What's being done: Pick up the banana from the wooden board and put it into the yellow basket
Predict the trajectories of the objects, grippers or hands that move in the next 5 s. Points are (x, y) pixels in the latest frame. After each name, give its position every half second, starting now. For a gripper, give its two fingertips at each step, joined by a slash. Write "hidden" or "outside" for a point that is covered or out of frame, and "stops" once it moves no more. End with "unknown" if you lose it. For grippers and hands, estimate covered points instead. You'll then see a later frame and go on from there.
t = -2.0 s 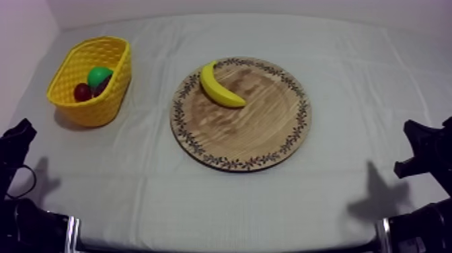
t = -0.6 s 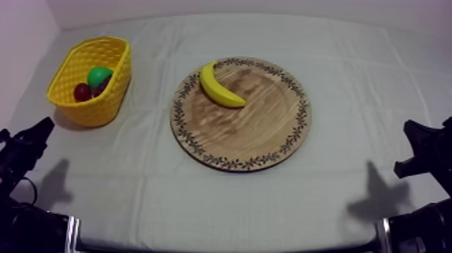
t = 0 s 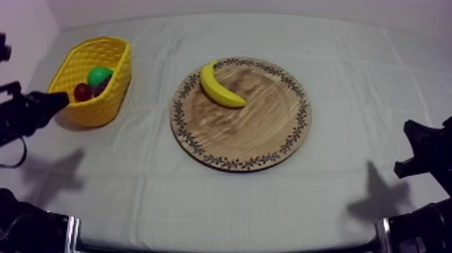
robot's left gripper: (68, 104)/(68, 104) (102, 53)/(102, 53) (162, 22)/(162, 22) (201, 22)/(201, 22) (207, 4)/(210, 3) (192, 20)/(211, 6) (174, 28)/(219, 0) (174, 54)/(217, 32) (183, 72)/(221, 55) (188, 81)/(224, 66) (194, 92)/(229, 79)

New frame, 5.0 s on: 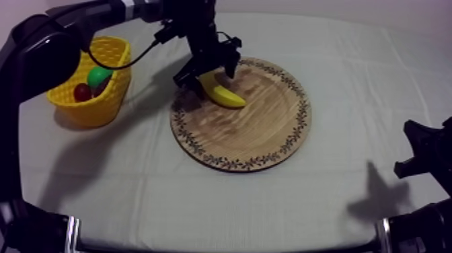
yellow banana: (219, 89) (219, 89) (221, 88) (223, 68) (223, 44) (211, 37) (170, 40) (116, 48) (77, 53) (66, 55) (79, 68)
robot's left gripper: (194, 92)/(229, 79) (194, 94)/(226, 83) (203, 93)/(218, 88) (204, 82)/(218, 77) (202, 49)/(217, 42) (192, 47)/(207, 40) (155, 46)/(171, 41) (101, 56)/(116, 53) (62, 57)/(76, 54) (57, 59)/(71, 56) (73, 72)/(86, 70)

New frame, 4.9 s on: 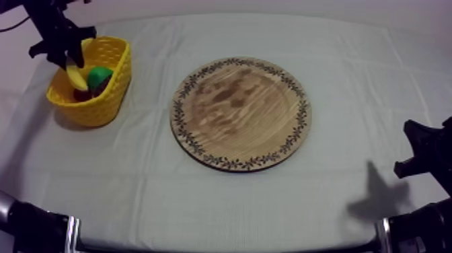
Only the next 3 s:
yellow banana: (77, 66) (85, 76) (87, 83) stops
robot's left gripper: (70, 69)/(83, 67) (78, 79)/(94, 76) (64, 78)/(103, 71) (58, 86)/(86, 79) (50, 92)/(63, 87) (36, 99)/(36, 99) (29, 125)/(29, 125)

